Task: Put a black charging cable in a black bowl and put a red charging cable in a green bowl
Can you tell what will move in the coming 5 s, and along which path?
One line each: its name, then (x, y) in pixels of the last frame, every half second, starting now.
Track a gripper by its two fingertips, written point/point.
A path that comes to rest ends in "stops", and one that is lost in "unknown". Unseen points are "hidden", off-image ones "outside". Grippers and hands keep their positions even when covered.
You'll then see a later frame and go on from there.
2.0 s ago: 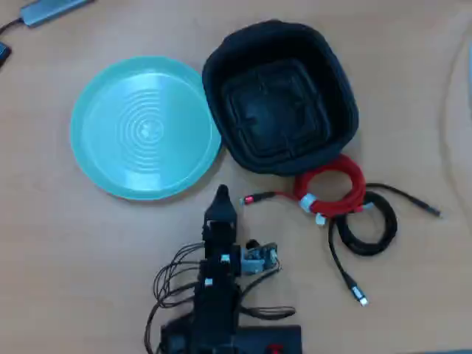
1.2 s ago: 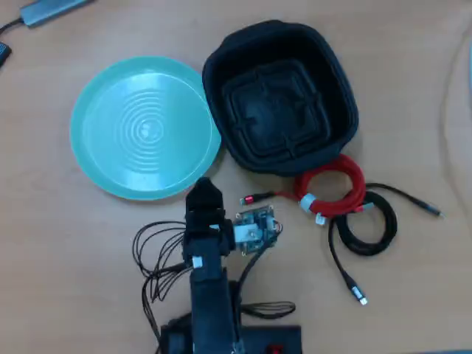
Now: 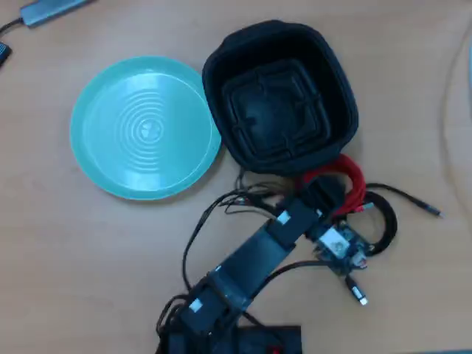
black charging cable: (369, 227) (369, 227) (369, 227) (369, 227) (369, 227) (369, 226) (371, 229) (376, 246) (382, 263) (385, 277) (353, 242)
red charging cable: (325, 188) (325, 188) (325, 188) (325, 188) (325, 188) (325, 188) (327, 190) (334, 201) (341, 212) (358, 229) (333, 226)
gripper: (337, 185)/(306, 208) (370, 203)/(336, 219) (365, 221)/(336, 238) (360, 225)/(336, 247) (350, 239)/(329, 257) (348, 235)/(328, 254) (348, 233)/(328, 253) (331, 249)/(329, 250) (345, 251)/(344, 252) (363, 278)/(361, 278) (350, 238)/(350, 238)

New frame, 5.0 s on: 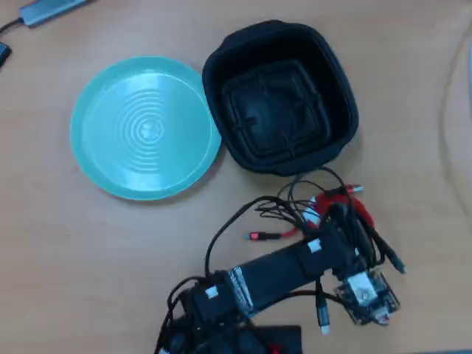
black charging cable: (353, 242) (347, 195) (317, 151) (270, 117) (260, 118) (259, 117) (257, 116) (260, 119) (263, 123) stops
gripper: (350, 238)/(350, 238) (341, 193)/(341, 193) (310, 141)/(310, 141) (260, 104)/(260, 104) (246, 117)/(246, 117) (246, 122)/(246, 122) (254, 95)/(245, 129) (261, 102)/(249, 140) (300, 153)/(274, 184) (312, 207)/(277, 227) (314, 218)/(281, 232)

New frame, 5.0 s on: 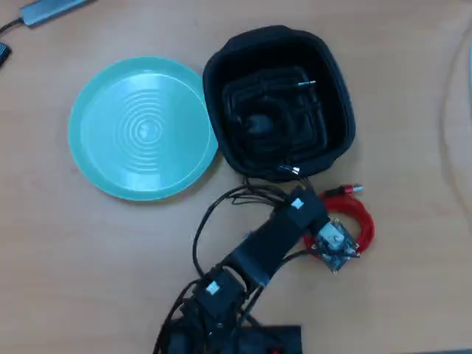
red charging cable: (333, 226) (333, 226) (332, 225) (332, 225) (332, 225) (326, 224) (330, 223) (313, 198) (263, 149) (176, 131) (159, 151)
gripper: (314, 218)/(281, 232) (328, 227)/(295, 236) (322, 232)/(290, 240) (318, 242)/(285, 242) (317, 241)/(286, 243) (292, 241)/(289, 241) (305, 236)/(302, 236) (294, 210)/(291, 211) (253, 166)/(250, 169) (186, 153)/(187, 157) (172, 174)/(173, 177)

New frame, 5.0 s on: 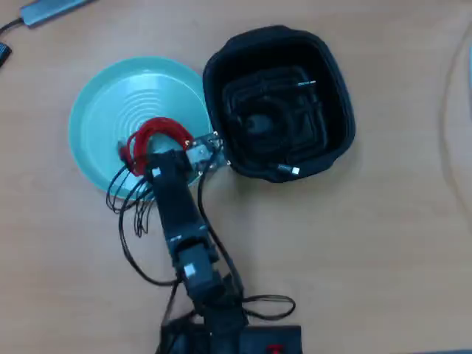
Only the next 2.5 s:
red charging cable: (159, 151) (144, 135) (131, 124) (131, 124) (130, 114) (129, 104)
gripper: (172, 174)/(173, 177) (159, 156)/(160, 159) (143, 143)/(144, 146) (145, 141)/(146, 143) (142, 127)/(144, 131) (137, 110)/(143, 122)

